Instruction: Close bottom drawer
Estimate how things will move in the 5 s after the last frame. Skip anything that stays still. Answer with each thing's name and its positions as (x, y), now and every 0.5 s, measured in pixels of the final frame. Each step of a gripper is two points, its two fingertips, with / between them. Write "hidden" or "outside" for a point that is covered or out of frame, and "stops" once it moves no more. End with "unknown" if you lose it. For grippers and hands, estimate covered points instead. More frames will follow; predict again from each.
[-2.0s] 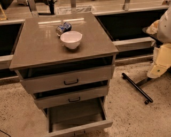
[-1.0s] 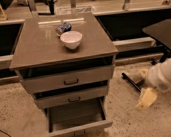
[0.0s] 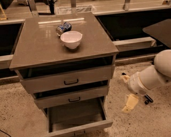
robot gripper: (120, 77)/(124, 111) (110, 84)/(111, 116) (110, 83)/(105, 113) (110, 88)/(106, 117) (109, 94)/(106, 121) (109, 98)/(107, 124) (107, 98)/(107, 125) (102, 108)/(102, 126) (96, 118)/(97, 127) (92, 125)/(93, 128) (91, 127)/(91, 130)

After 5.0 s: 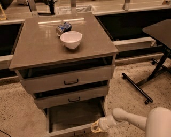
grey drawer with black handle: (76, 119) (76, 119) (76, 119) (76, 119) (76, 119) (76, 118) (75, 113) (75, 113) (75, 113) (75, 113) (75, 111)
robot gripper: (91, 127)/(91, 130) (90, 129)/(91, 131) (90, 131)/(90, 134) (89, 135)/(90, 136) (88, 134)/(88, 136) (87, 130)/(88, 136) (88, 122)/(89, 136) (87, 125)/(88, 136) (87, 128)/(88, 136) (88, 124)/(89, 128) (89, 119)/(89, 127)

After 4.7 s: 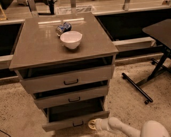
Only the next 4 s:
grey drawer with black handle: (75, 113) (75, 110) (74, 106) (74, 105) stops
robot gripper: (88, 123)/(89, 125) (89, 117)/(89, 128) (89, 110)/(90, 130) (88, 108)/(89, 130) (88, 108)/(89, 130) (89, 107)/(89, 128) (89, 106)/(88, 127) (89, 106)/(88, 127) (90, 106)/(88, 128)

